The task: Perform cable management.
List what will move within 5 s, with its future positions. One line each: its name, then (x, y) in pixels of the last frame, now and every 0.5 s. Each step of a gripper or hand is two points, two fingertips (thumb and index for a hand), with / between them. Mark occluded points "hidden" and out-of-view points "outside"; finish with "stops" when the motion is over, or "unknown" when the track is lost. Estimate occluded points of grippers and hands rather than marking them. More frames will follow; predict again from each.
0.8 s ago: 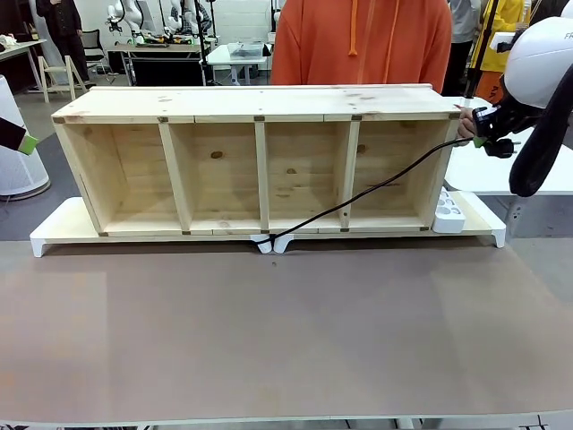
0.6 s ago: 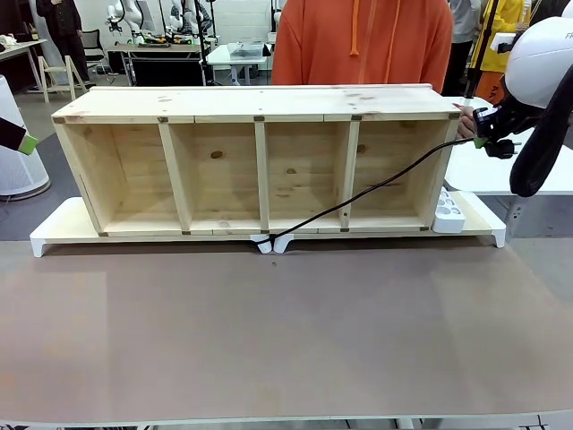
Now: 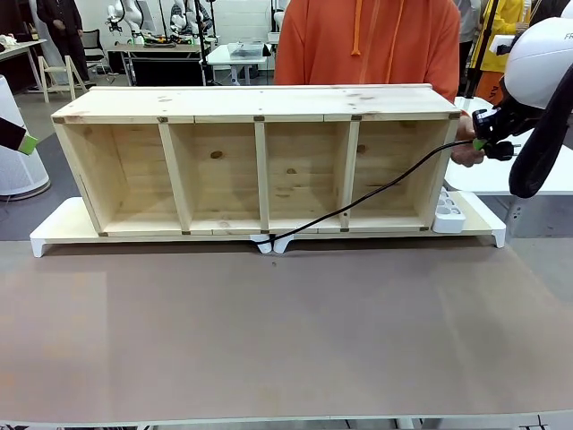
black power cable with plug: (381, 188) (381, 188) (382, 189) (385, 193) (384, 194) (395, 206) (403, 224) (428, 269) (448, 294) (457, 292) (478, 297)
human hand: (459, 135)/(468, 150) (462, 137)/(452, 145) (464, 139)/(454, 146) (465, 143)/(454, 150) (460, 152)/(465, 168) (504, 153)/(501, 169) (523, 164)/(515, 179) (559, 178)/(556, 192) (571, 173)/(565, 189) (568, 157)/(556, 174) (517, 147)/(510, 163)
robot's right gripper: (485, 146)/(478, 146) (485, 146)/(478, 146) (487, 146)/(476, 146) (498, 146)/(468, 148) (502, 145)/(464, 148) stops

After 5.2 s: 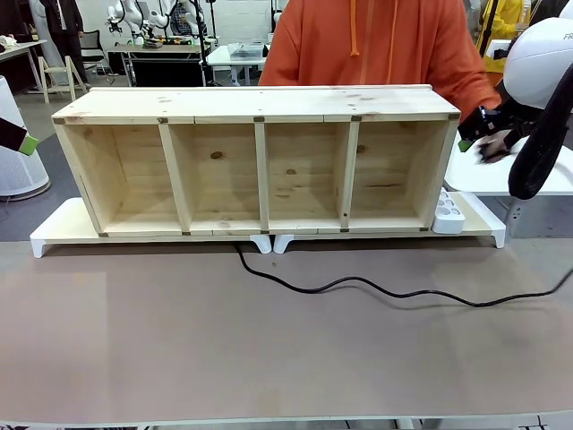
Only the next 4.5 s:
black power cable with plug: (491, 304) (467, 302) stops
human hand: (485, 145)/(482, 159) (445, 186)/(443, 199) (445, 187)/(449, 195) (444, 190)/(449, 198) (444, 192)/(449, 201) (443, 194)/(449, 203) outside outside outside outside

